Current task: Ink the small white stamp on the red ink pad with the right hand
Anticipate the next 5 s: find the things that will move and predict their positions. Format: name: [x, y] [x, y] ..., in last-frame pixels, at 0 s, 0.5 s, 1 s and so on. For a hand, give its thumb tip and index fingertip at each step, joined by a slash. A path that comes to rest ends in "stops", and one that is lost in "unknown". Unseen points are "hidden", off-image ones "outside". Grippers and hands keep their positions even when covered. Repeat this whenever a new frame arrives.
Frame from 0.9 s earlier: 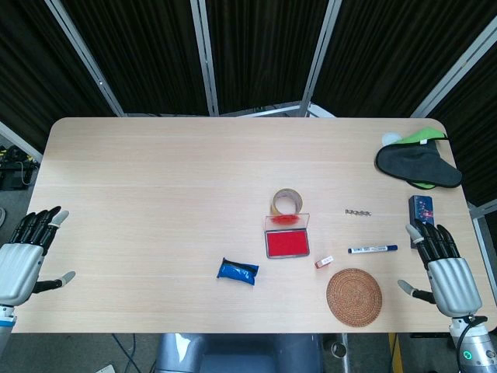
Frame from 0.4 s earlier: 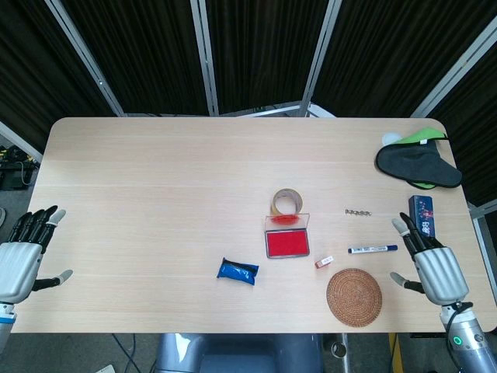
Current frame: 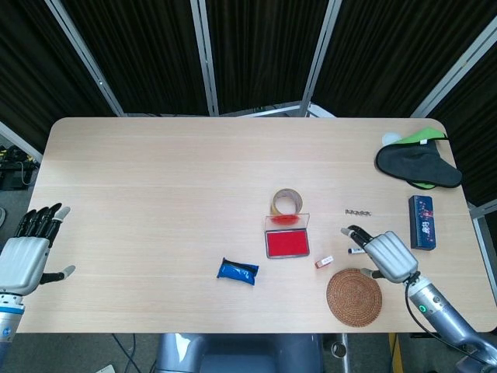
small white stamp: [324, 262] [324, 262] [324, 262] [324, 262] [326, 264] [321, 252] [309, 237] [296, 239] [295, 243] [295, 244] [301, 236]
right hand: [362, 270]/[342, 230] [346, 273]/[325, 246] [333, 271]/[316, 256] [331, 268]/[318, 258] [329, 266]/[319, 260] [325, 254]/[318, 247] [313, 240]/[306, 232] [299, 244]/[293, 235] [298, 247]/[291, 237] [297, 248]/[291, 238] [305, 240]/[299, 231]

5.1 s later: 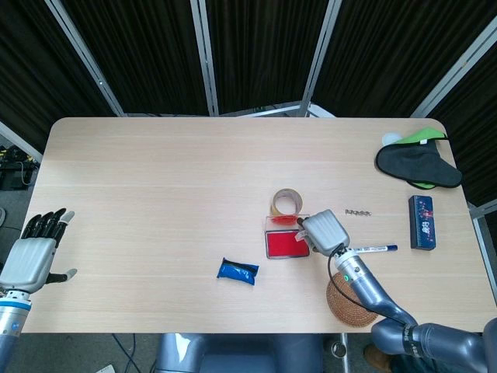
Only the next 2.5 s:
small white stamp: [303, 234] [338, 227] [337, 237] [337, 239] stops
right hand: [307, 239]/[301, 229] [341, 229]/[337, 220] [341, 239]/[336, 230] [342, 241]/[337, 232] [344, 243]/[338, 233] [345, 246]/[337, 235]

